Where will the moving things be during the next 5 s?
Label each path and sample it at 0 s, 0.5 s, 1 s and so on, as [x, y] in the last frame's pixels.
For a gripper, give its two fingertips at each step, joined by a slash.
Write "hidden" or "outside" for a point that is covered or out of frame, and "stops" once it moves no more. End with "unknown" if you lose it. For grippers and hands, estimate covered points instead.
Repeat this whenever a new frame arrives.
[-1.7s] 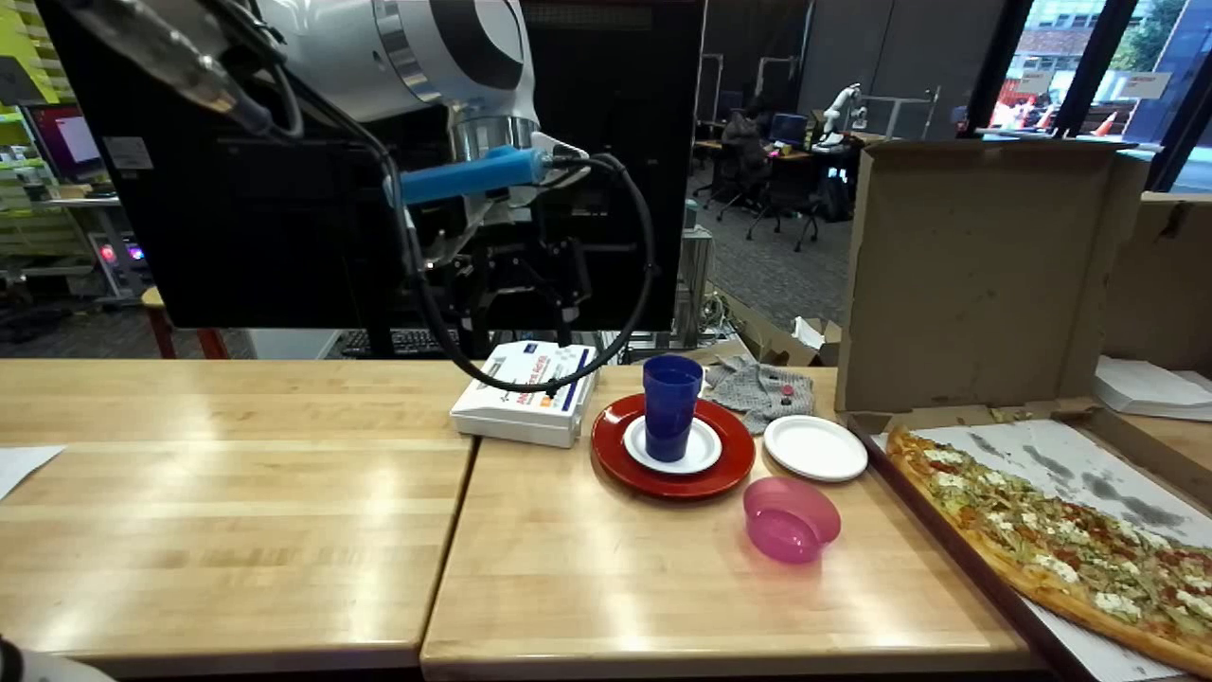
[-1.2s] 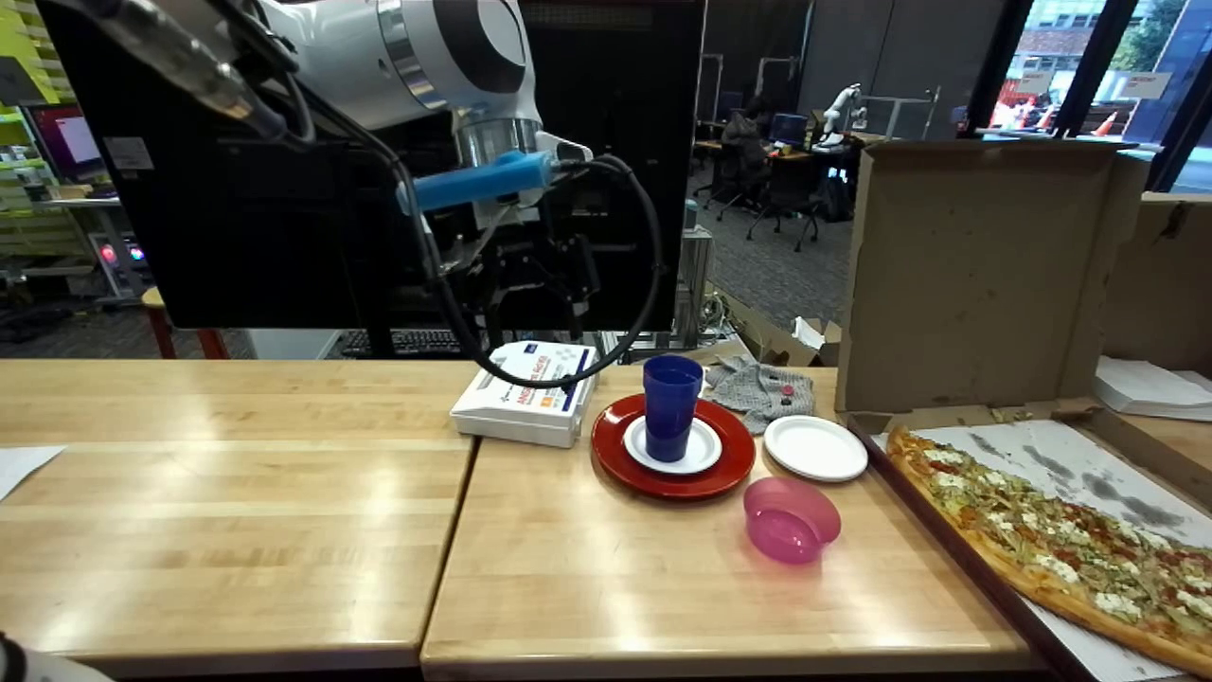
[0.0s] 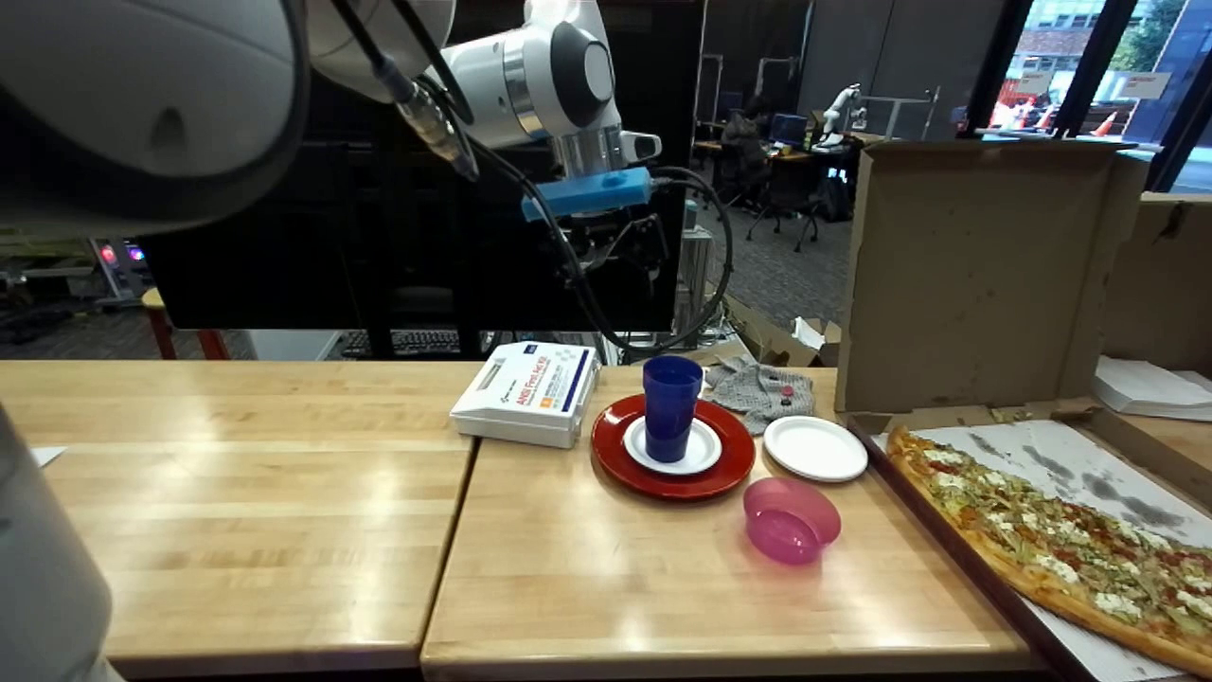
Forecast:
gripper: [648, 297]/[587, 303] [642, 313]/[585, 316] [643, 309]/[585, 311] [642, 308]/[584, 310] [649, 324]/[592, 325] [658, 359]/[602, 353] [656, 383]/[601, 372] [660, 392]/[607, 380] [645, 395]/[622, 390] [636, 391]/[632, 390] [638, 389]/[634, 388]

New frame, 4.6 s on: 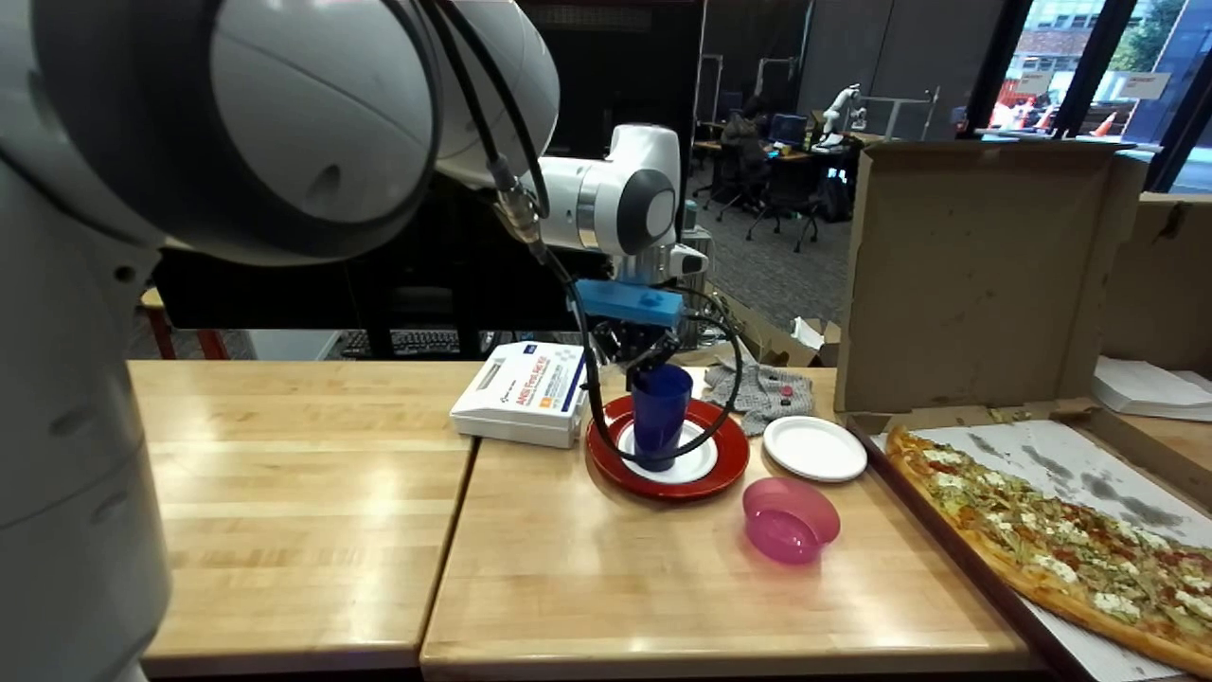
blue plastic cup: [659, 415] [664, 410] [658, 408] [650, 406] [628, 410] [584, 420] [554, 422] [526, 422] [495, 431] [470, 443] [460, 451]
gripper: [636, 391]/[632, 390] [640, 387]/[636, 386] [648, 371]/[643, 371] [630, 375]/[626, 375] [603, 395]/[599, 395] [554, 407]/[550, 408] [513, 413]/[509, 414] [490, 413]/[485, 415] [462, 419]/[457, 420] [437, 429]/[432, 430] [429, 435]/[424, 436]

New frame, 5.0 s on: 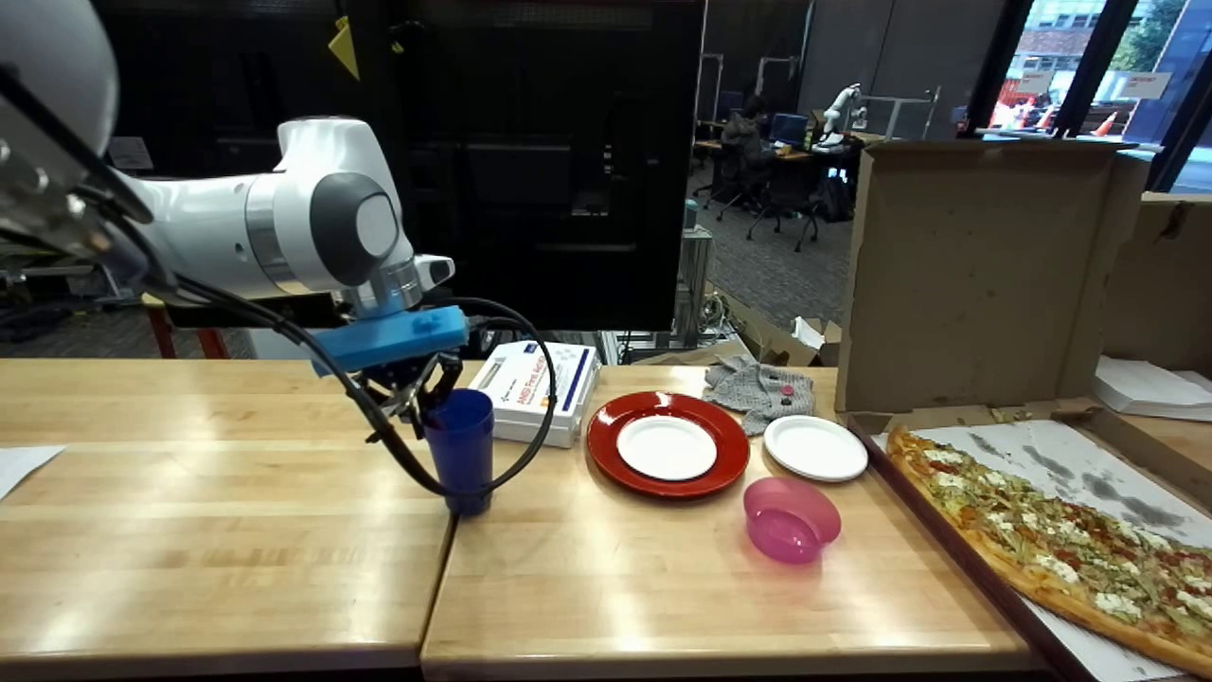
gripper: [429, 435]/[424, 436] [430, 439]/[425, 440] [431, 442]/[426, 443] [443, 436]/[414, 444] [459, 423]/[394, 440] [460, 408]/[390, 426] [479, 376]/[407, 393] [579, 372]/[505, 374] [642, 412]/[575, 393] [661, 433]/[603, 404] [685, 446]/[633, 411]

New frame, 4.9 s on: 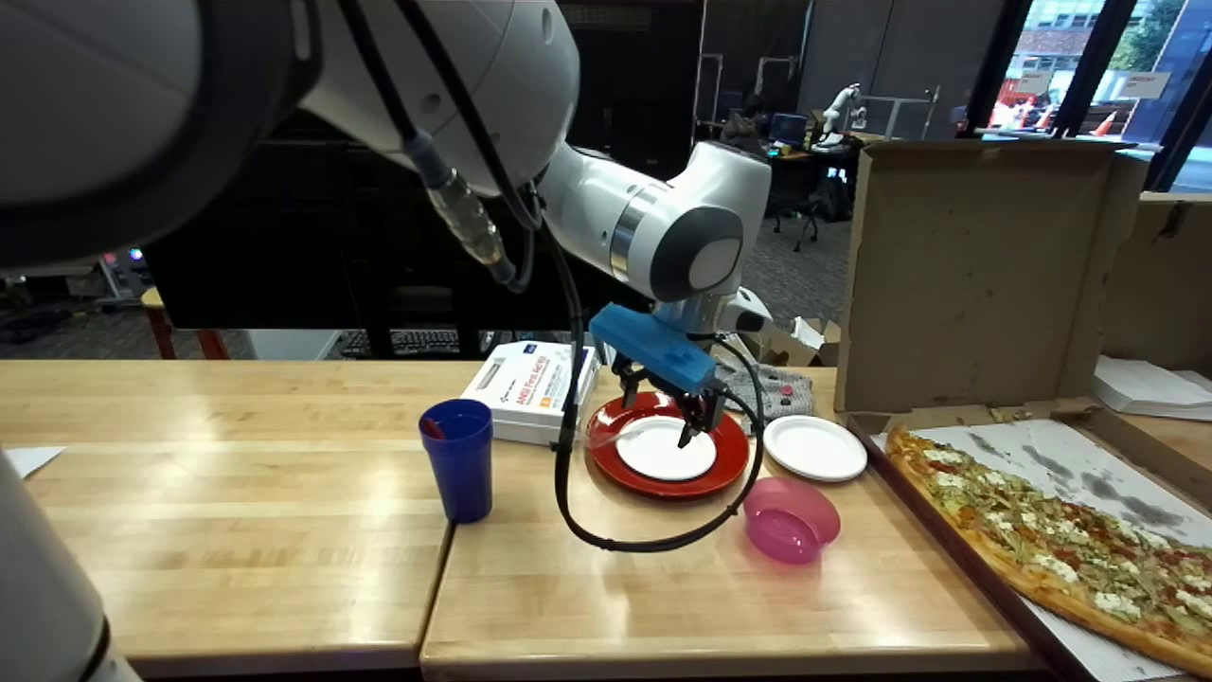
gripper: [680, 445]/[628, 410] [711, 458]/[660, 419] [734, 491]/[684, 448] [761, 500]/[710, 456] [761, 497]/[710, 454] [736, 489]/[686, 450] [750, 485]/[702, 441] [757, 491]/[713, 443] [771, 503]/[728, 454] [774, 505]/[735, 461] [761, 499]/[746, 481]

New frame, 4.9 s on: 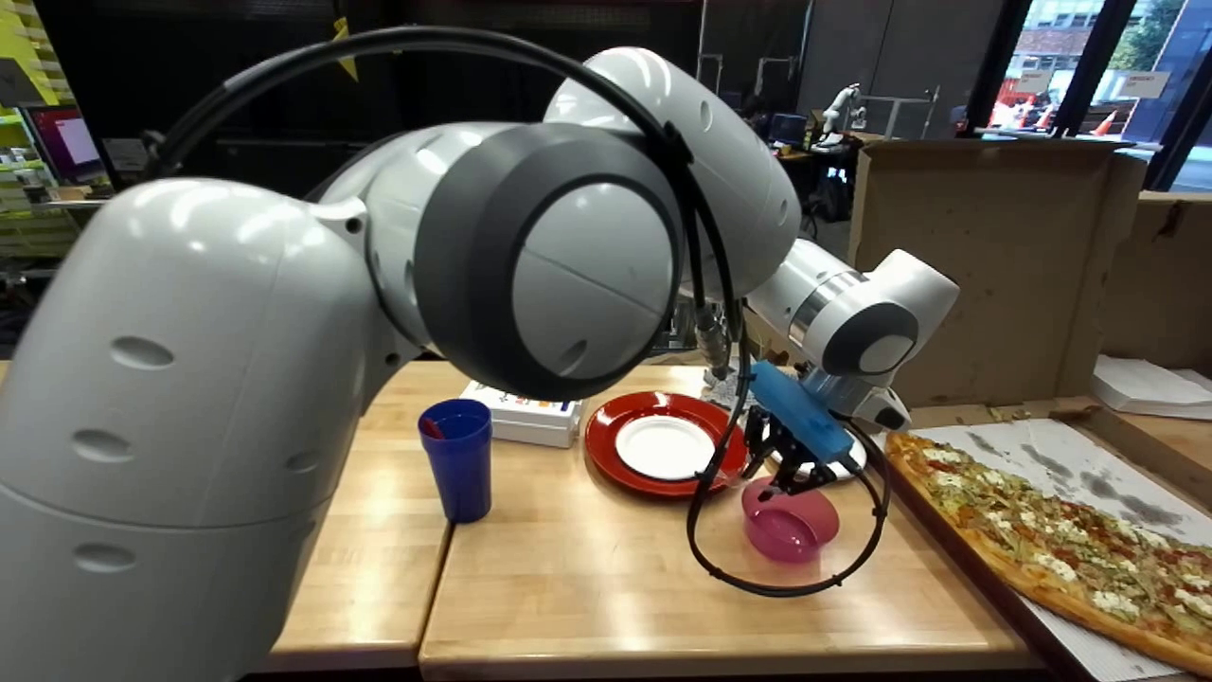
pink plastic bowl: [790, 519] [796, 515] [802, 512] [804, 513] [797, 512] [787, 507] [786, 501] [788, 508] [769, 538] [759, 527] [749, 516]
gripper: [762, 500]/[744, 479] [762, 487]/[757, 482] [767, 482]/[764, 478] [771, 482]/[768, 479] [766, 479]/[764, 477] [750, 474]/[748, 472] [752, 468]/[750, 467] [750, 479]/[748, 478] [726, 514]/[724, 512] [708, 522]/[705, 521] [693, 509]/[691, 508]

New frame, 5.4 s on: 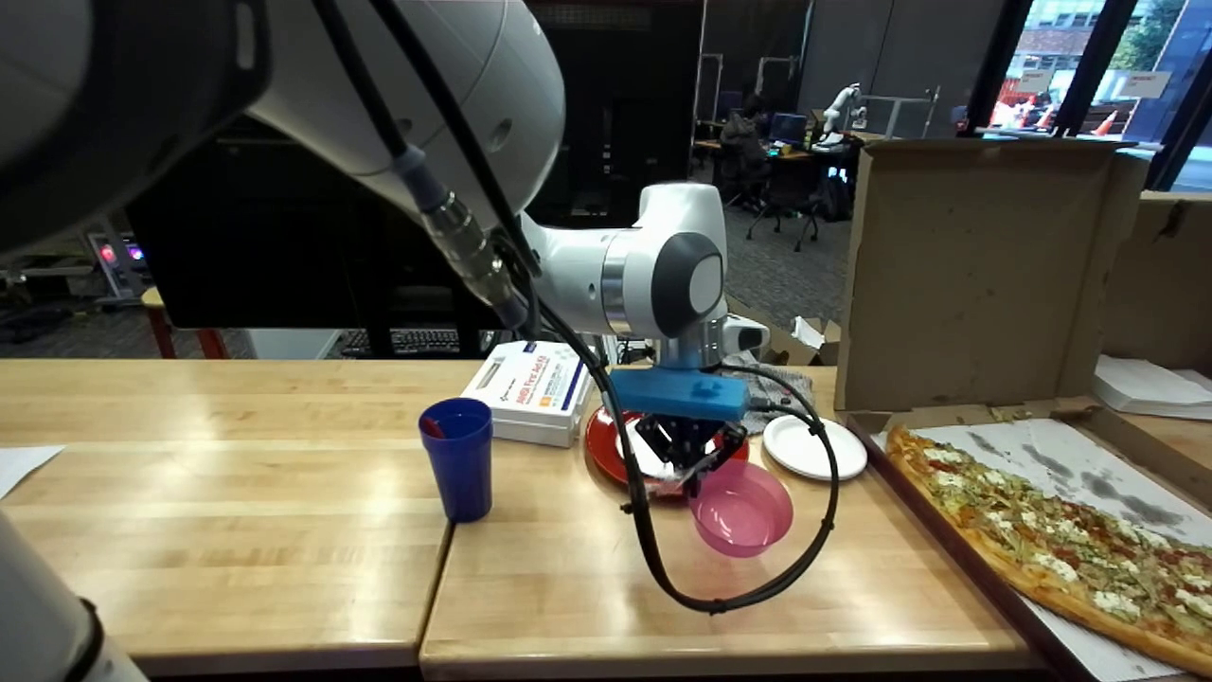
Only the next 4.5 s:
pink plastic bowl: [740, 508] [732, 467] [718, 434] [709, 421] [688, 424] [669, 427] [664, 427] [663, 425] [666, 428] [668, 435]
gripper: [694, 495]/[692, 495] [687, 457]/[685, 457] [675, 423]/[672, 423] [669, 412]/[666, 412] [651, 414]/[648, 414] [631, 419]/[629, 419] [622, 420]/[619, 420] [627, 415]/[625, 415] [632, 420]/[630, 420] [638, 424]/[634, 424]

